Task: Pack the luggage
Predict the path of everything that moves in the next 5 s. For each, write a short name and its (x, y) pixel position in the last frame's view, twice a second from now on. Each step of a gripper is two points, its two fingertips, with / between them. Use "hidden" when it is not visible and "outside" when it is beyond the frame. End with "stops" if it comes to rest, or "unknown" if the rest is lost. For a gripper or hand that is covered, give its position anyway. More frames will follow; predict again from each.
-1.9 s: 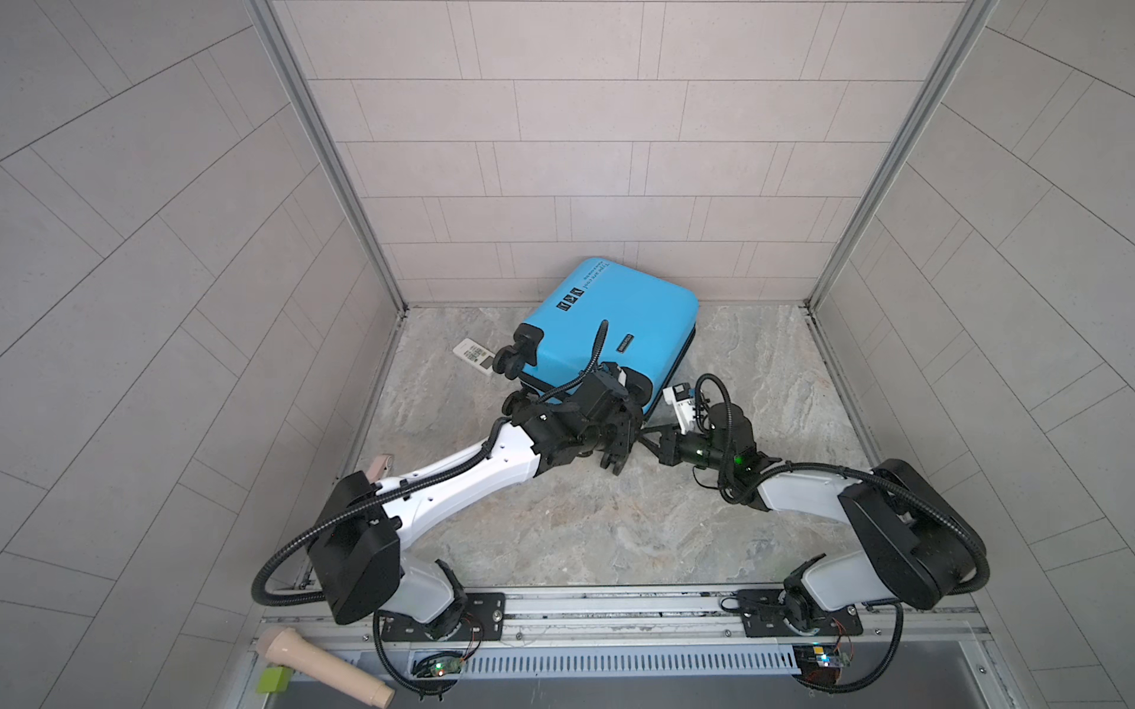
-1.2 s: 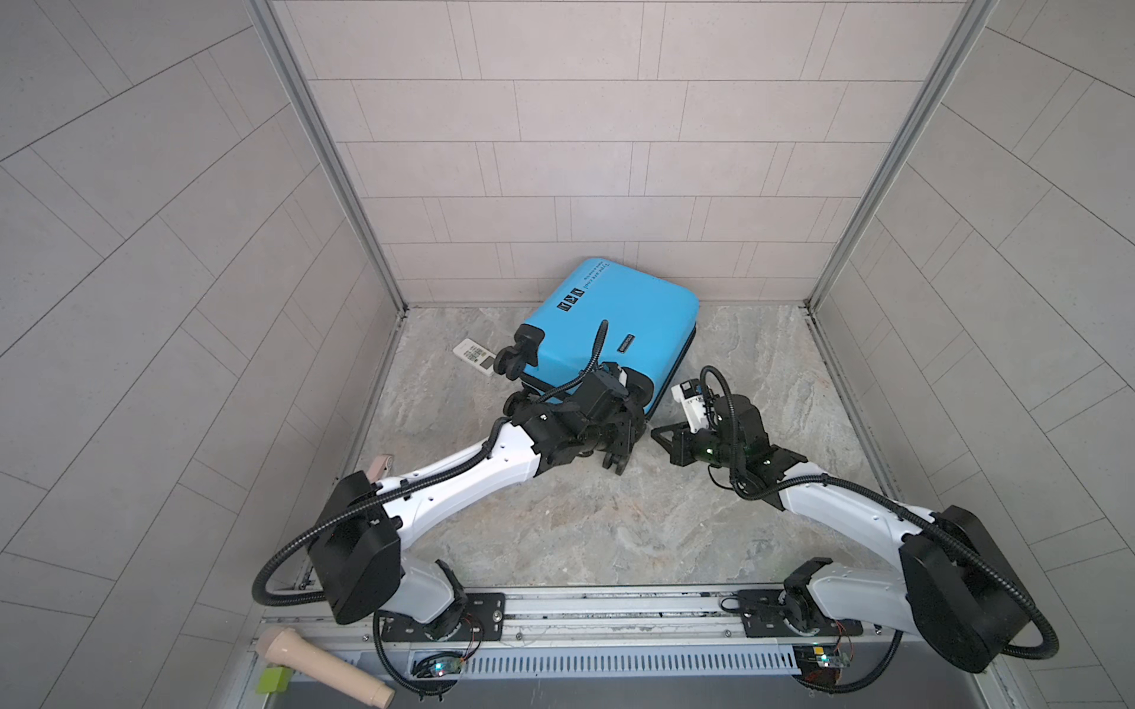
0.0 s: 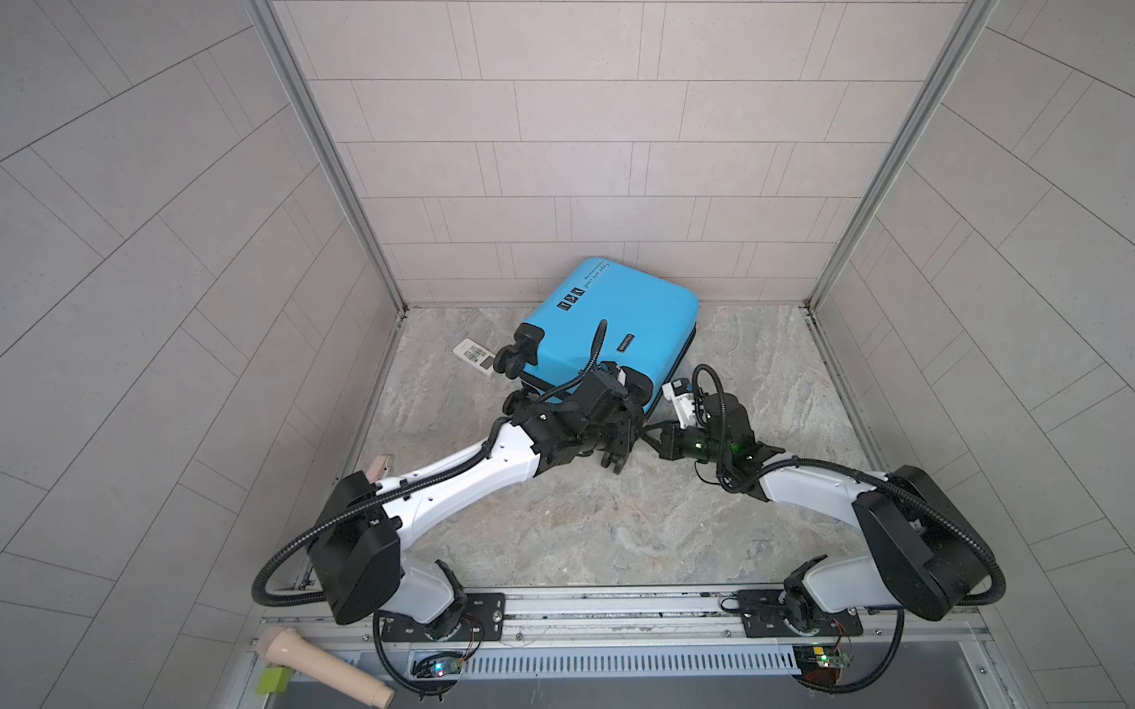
blue wheeled suitcase: (603, 346) (603, 346) (604, 347) (605, 349) (599, 352) (588, 361) (580, 367) (580, 369) (579, 376) (578, 388) (602, 389)
left gripper: (638, 413)/(614, 402) (639, 413)/(615, 402) (641, 415)/(616, 404) (642, 418)/(617, 407) (639, 424)/(614, 413) (633, 438)/(609, 427) (623, 452)/(599, 441) (592, 450)/(571, 438) (542, 427)/(522, 411) (500, 406)/(481, 388) (517, 386)/(498, 367)
right gripper: (644, 427)/(640, 436) (645, 425)/(642, 433) (654, 418)/(653, 424) (672, 387)/(672, 393) (686, 354)/(686, 359) (709, 320)/(709, 326) (714, 292)/(722, 307) (686, 287)/(706, 310) (659, 300)/(681, 318) (638, 319)/(663, 333) (670, 334)/(692, 351)

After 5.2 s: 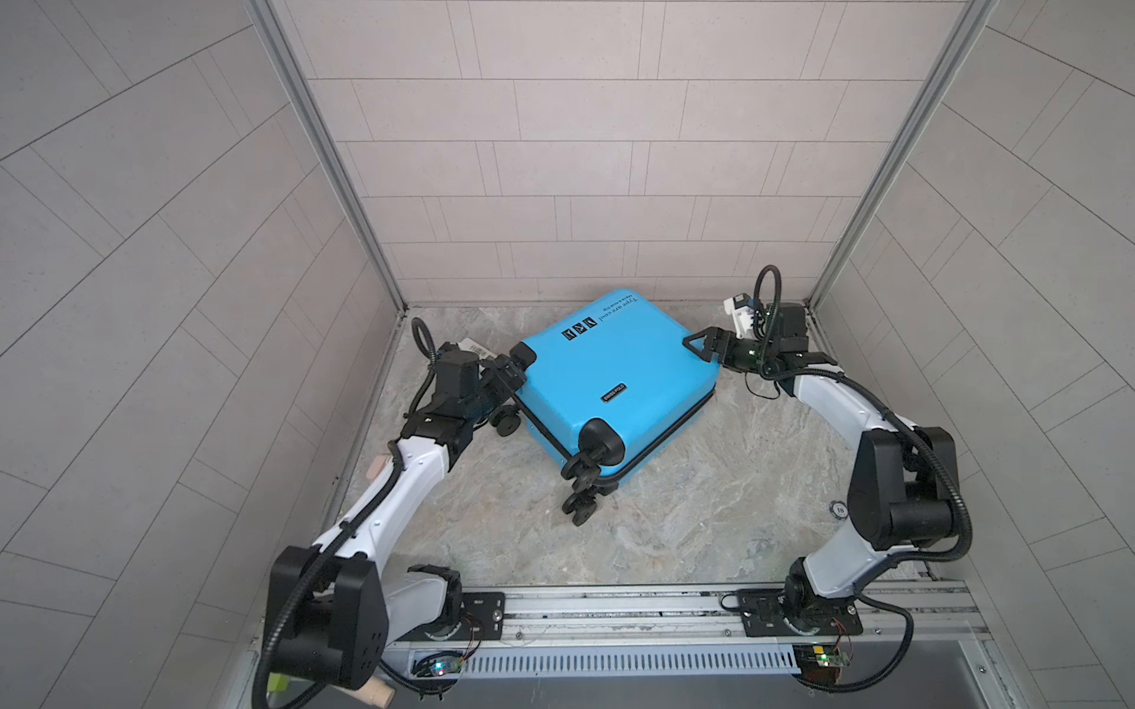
blue wheeled suitcase: (612, 390) (640, 374) (644, 372) (644, 372) (644, 372) (644, 372) (644, 372) (644, 372) (637, 369) stops
left gripper: (523, 378)/(505, 358) (560, 321)/(544, 303) (567, 323)/(555, 298) (569, 364)/(557, 366) (571, 406)/(559, 434) (575, 386)/(564, 417) (573, 383)/(566, 411) (571, 386)/(566, 408) (559, 381)/(555, 401) stops
right gripper: (683, 340)/(704, 358) (709, 362)/(729, 379) (716, 370)/(734, 388) (718, 381)/(736, 399) (720, 392)/(738, 409) (718, 404)/(734, 418) (722, 418)/(734, 431) (727, 432)/(738, 445) (727, 427)/(738, 441) (731, 428)/(740, 446) (711, 439)/(723, 458)

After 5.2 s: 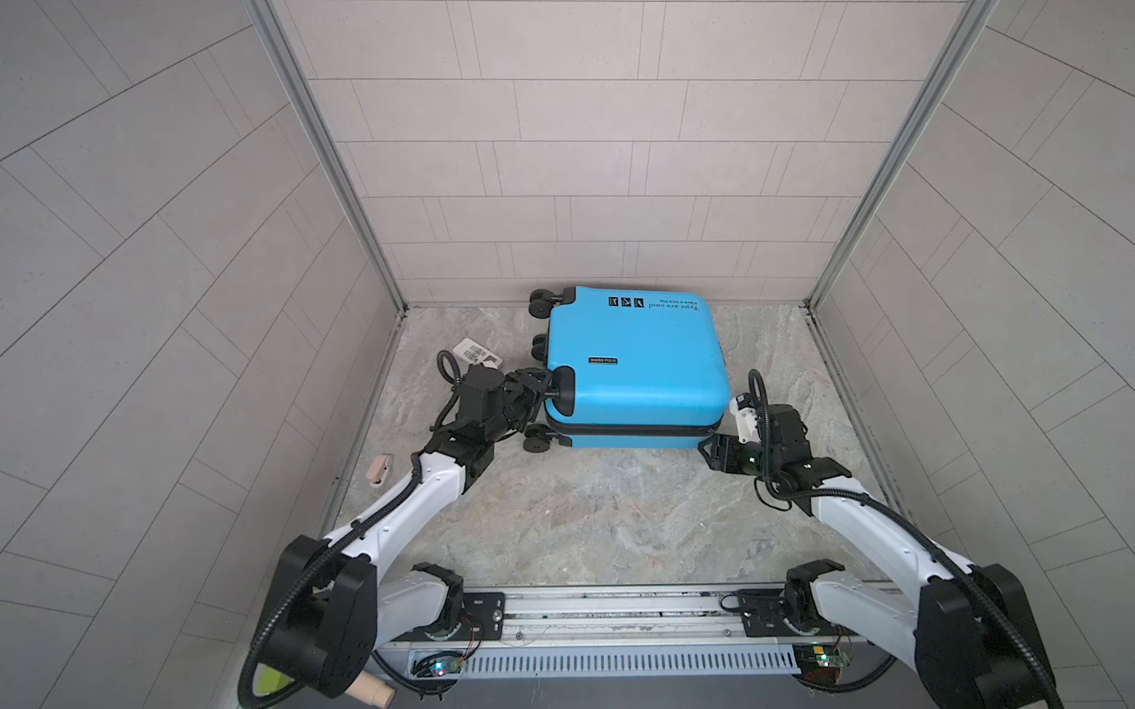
blue wheeled suitcase: (631, 367) (629, 366) (626, 363) (627, 364) (629, 367) (621, 365) (608, 361) (611, 361) (626, 370) stops
right gripper: (697, 445)/(711, 464) (697, 437)/(709, 456) (695, 432)/(705, 448) (698, 430)/(704, 440) (710, 427)/(713, 434) (712, 409)/(716, 416) (704, 384)/(708, 391) (708, 384)/(712, 391) (722, 409)/(725, 417) (731, 395)/(734, 402) (740, 381)/(743, 388)

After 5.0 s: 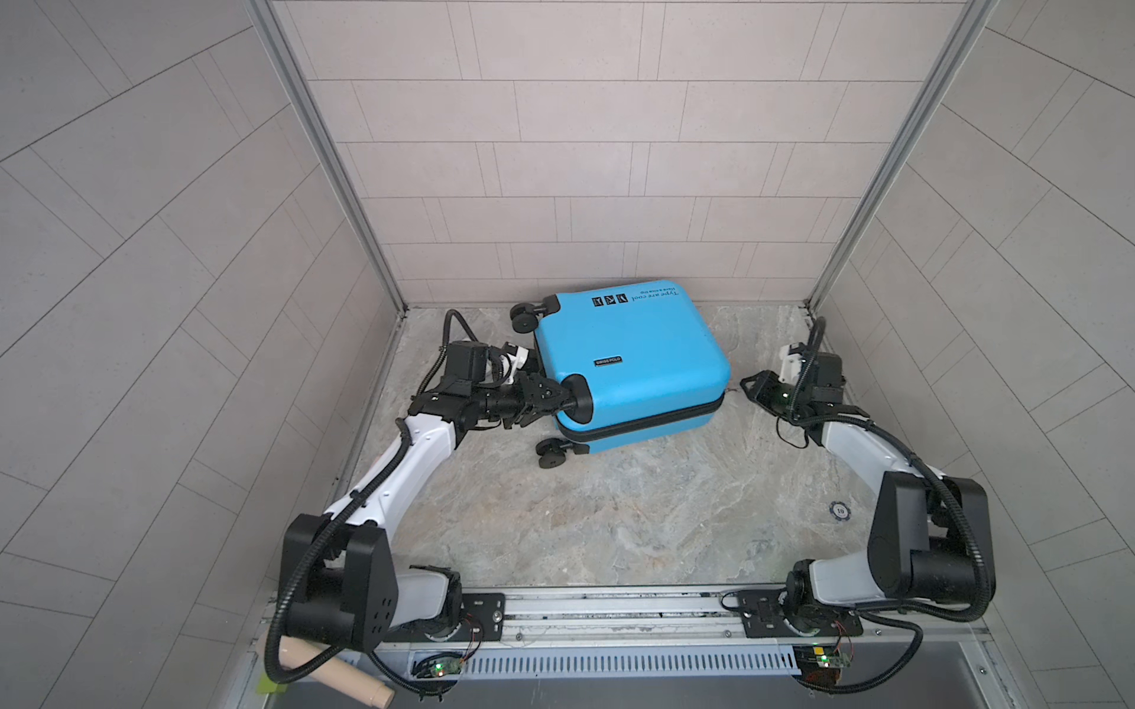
left gripper: (567, 388)/(566, 404) (538, 371)/(555, 404) (525, 342)/(538, 376) (539, 314)/(552, 336) (563, 286)/(575, 304) (585, 270)/(593, 291) (589, 302)/(589, 327) (587, 345)/(581, 372) (589, 370)/(579, 393) (578, 351)/(571, 372) (564, 319)/(572, 340)
right gripper: (740, 381)/(743, 388) (755, 352)/(761, 367) (725, 336)/(739, 356) (705, 333)/(724, 356) (687, 363)/(704, 387) (687, 396)/(702, 424) (718, 363)/(724, 386) (728, 319)/(735, 336) (718, 299)/(735, 315) (708, 315)/(730, 332) (705, 350)/(728, 370)

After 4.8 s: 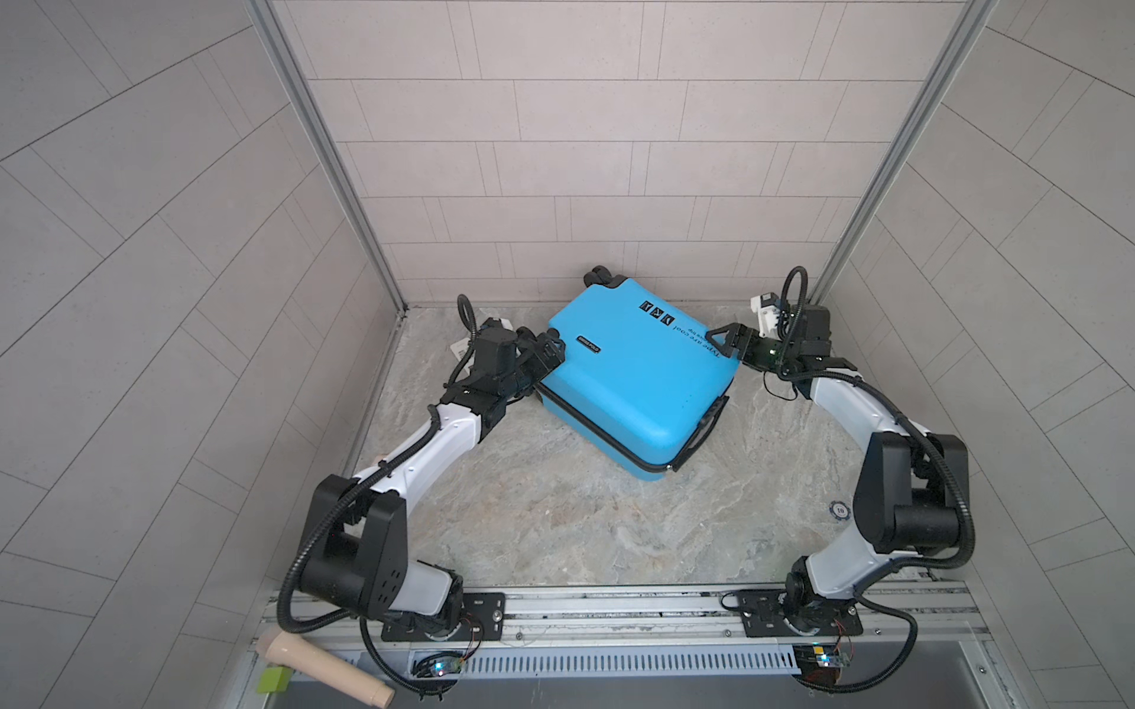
blue wheeled suitcase: (635, 374) (645, 374) (653, 370) (653, 370) (652, 370) (651, 367) (644, 349) stops
left gripper: (559, 333)/(564, 356) (571, 298)/(584, 316) (591, 285)/(602, 302) (611, 339)/(597, 374) (630, 467)/(615, 497) (618, 449)/(609, 476) (608, 413)/(603, 438) (591, 429)/(582, 456) (592, 438)/(584, 461) (594, 426)/(586, 447) (594, 421)/(589, 433)
right gripper: (704, 335)/(727, 354) (706, 372)/(729, 393) (704, 381)/(725, 404) (710, 421)/(729, 441) (702, 449)/(720, 470) (698, 437)/(716, 455) (692, 411)/(708, 429) (693, 415)/(709, 432) (692, 427)/(708, 443) stops

